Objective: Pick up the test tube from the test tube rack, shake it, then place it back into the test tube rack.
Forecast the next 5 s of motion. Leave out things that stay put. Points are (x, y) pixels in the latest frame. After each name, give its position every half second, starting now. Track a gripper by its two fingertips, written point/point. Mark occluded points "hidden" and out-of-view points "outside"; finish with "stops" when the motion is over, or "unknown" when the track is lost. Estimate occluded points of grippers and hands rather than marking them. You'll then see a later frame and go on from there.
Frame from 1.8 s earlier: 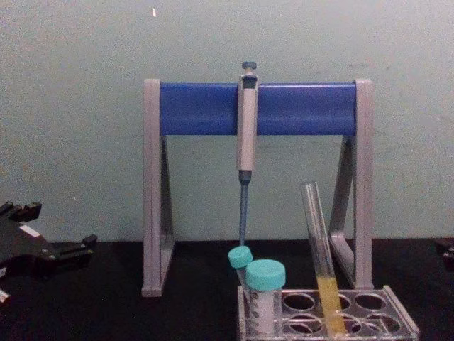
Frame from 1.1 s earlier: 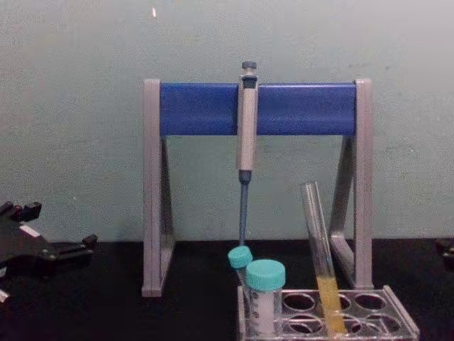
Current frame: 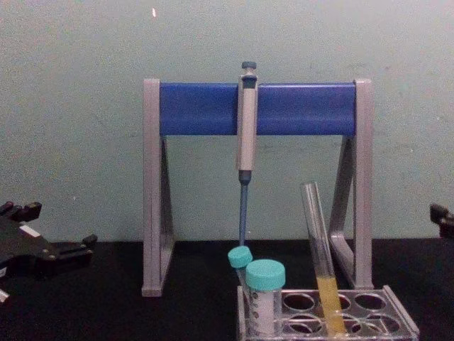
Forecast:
robot's right gripper: (436, 210)/outside (383, 177)/(433, 148) (328, 183)/(371, 156) (309, 209)/(352, 184) (302, 224)/(343, 200) (296, 231)/(336, 206) (294, 232)/(334, 207) (294, 232)/(334, 206) (299, 227)/(327, 210) (311, 221)/(320, 215) (311, 221)/(320, 215)

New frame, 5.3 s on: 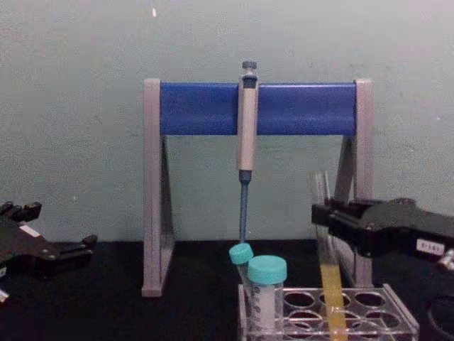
glass test tube with yellow liquid: (329, 256) (342, 198) (347, 154) (339, 130) (344, 143) (396, 174) (393, 150) (368, 149) (387, 176) (398, 174) (364, 150)
robot's right gripper: (316, 212)/(326, 206) (338, 154)/(348, 149) (358, 90)/(369, 86) (341, 79)/(351, 75) (343, 85)/(350, 82) (395, 123)/(403, 116) (399, 103)/(411, 96) (373, 92)/(382, 91) (384, 125)/(390, 121) (404, 131)/(413, 122) (357, 106)/(368, 99)

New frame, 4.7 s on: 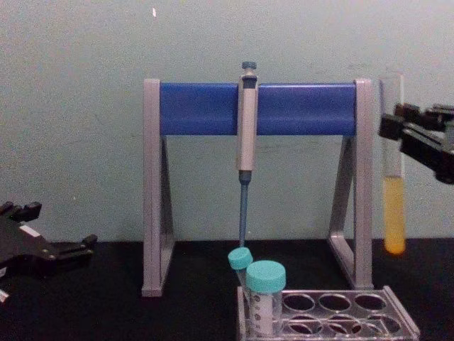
glass test tube with yellow liquid: (393, 164) (345, 141) (377, 162) (402, 153) (358, 136) (364, 164) (356, 186) (349, 202) (343, 217) (339, 231) (336, 243)
robot's right gripper: (386, 122)/(396, 113) (347, 92)/(357, 88) (380, 104)/(388, 101) (401, 103)/(412, 97) (367, 84)/(377, 81) (368, 111)/(376, 107) (358, 133)/(367, 128) (351, 152)/(360, 147) (342, 168)/(351, 163) (337, 183)/(345, 177) (330, 199)/(339, 193)

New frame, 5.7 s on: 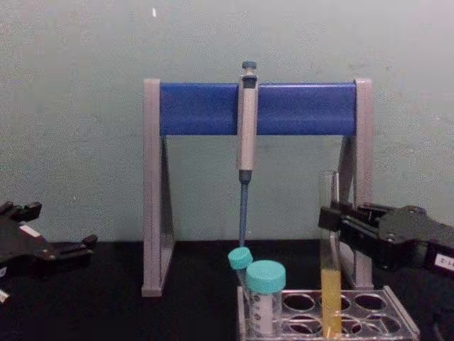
glass test tube with yellow liquid: (331, 259) (330, 264) (330, 266) (329, 266) (325, 266) stops
robot's right gripper: (325, 213)/(333, 207) (323, 221)/(331, 215) (322, 224)/(330, 218) (322, 224)/(330, 218) (315, 228)/(332, 214) (307, 234)/(340, 209) (332, 170)/(371, 150) (402, 195)/outside (407, 251)/outside stops

